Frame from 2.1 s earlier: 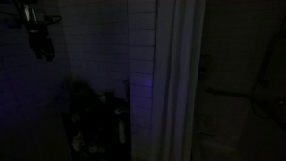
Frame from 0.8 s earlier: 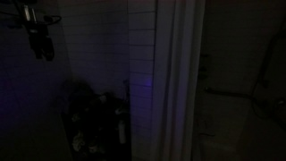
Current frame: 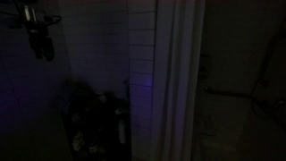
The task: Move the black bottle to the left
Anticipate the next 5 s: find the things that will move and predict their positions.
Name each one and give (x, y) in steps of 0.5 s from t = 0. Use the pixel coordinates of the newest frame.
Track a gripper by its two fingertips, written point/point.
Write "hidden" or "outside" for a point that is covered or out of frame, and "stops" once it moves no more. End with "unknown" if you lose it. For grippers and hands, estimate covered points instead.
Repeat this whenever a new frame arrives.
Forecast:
gripper: (50, 62)/(40, 60) (50, 66)/(41, 64) (57, 77)/(48, 75) (72, 84)/(64, 81) (80, 90)/(74, 87) (84, 96)/(82, 91) (86, 101)/(88, 96) (89, 101)/(92, 96) (93, 98)/(96, 93) (98, 97)/(100, 92) (97, 97)/(100, 92)

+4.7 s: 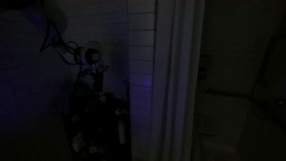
gripper: (98, 98)/(100, 92) (97, 98)/(99, 93) (96, 98)/(99, 93) (96, 98)/(99, 93) (96, 98)/(99, 93) (96, 98)/(99, 93) (97, 97)/(99, 92) (100, 98)/(102, 92) (103, 99)/(104, 97) (106, 99)/(106, 99) (107, 98)/(107, 98)

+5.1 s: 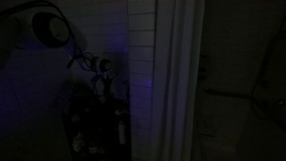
black bottle: (102, 100) (102, 100) (101, 99) (97, 99) (91, 98) (90, 98) (92, 99) stops
gripper: (107, 99)/(107, 99) (107, 102)/(107, 101) (105, 102)/(105, 102) (99, 102)/(99, 102) (90, 100)/(90, 100) (89, 97)/(89, 97) (97, 95)/(97, 95) (100, 97)/(100, 97) (97, 101)/(97, 101) (94, 103)/(94, 103) (94, 105)/(94, 105)

